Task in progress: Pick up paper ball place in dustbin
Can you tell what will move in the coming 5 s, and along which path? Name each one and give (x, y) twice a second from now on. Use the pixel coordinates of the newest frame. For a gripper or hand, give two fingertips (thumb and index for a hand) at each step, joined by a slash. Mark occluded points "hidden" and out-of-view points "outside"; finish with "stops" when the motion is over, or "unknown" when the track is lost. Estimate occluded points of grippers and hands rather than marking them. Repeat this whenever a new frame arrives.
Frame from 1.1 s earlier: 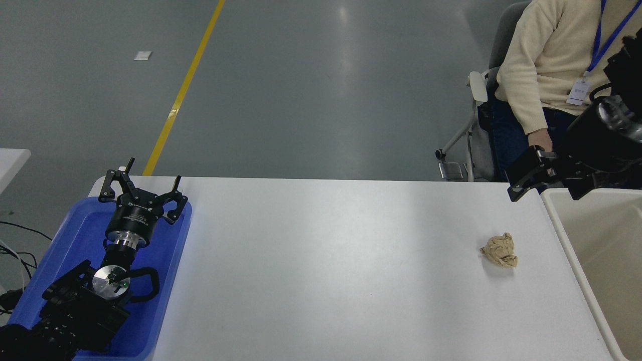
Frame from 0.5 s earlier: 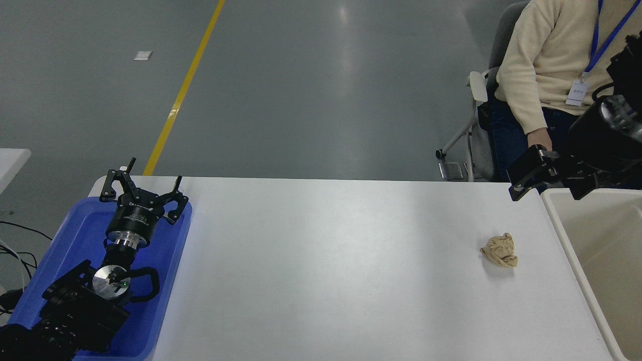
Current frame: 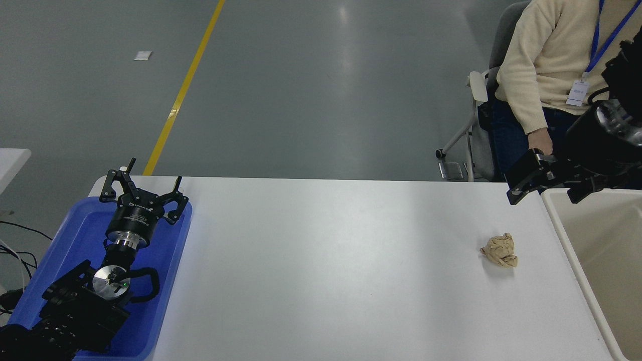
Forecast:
crumpled brown paper ball: (500, 251) (500, 251) (500, 251) (500, 251) (500, 251) (500, 251) (499, 251) (501, 260) (515, 271) (538, 228) (576, 158)
human hand on the right: outside outside outside outside outside outside (609, 124)/(612, 136) (593, 119)/(597, 129) (591, 117)/(583, 126) (594, 120)/(591, 131) outside
robot's right gripper: (514, 198)/(571, 197) (512, 197)/(569, 196) (510, 203)/(564, 203) (508, 209)/(554, 209) (489, 235)/(530, 237) (482, 246)/(521, 247) (488, 251)/(504, 252) (495, 256)/(495, 256) (509, 277)/(509, 277) (531, 220)/(531, 220) (567, 148)/(567, 148)

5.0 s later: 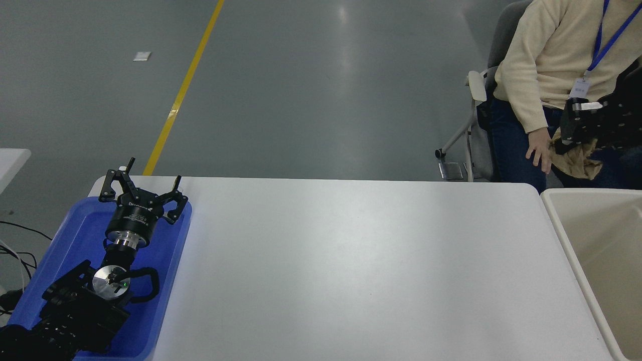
crumpled brown paper ball: (575, 157) (632, 176) hidden hidden hidden hidden (599, 308) hidden hidden hidden hidden
robot's right gripper: (566, 149)/(566, 149) (626, 167)/(626, 167) outside outside outside outside outside outside (618, 229)/outside (560, 149)/(554, 186) (532, 149)/(500, 178)

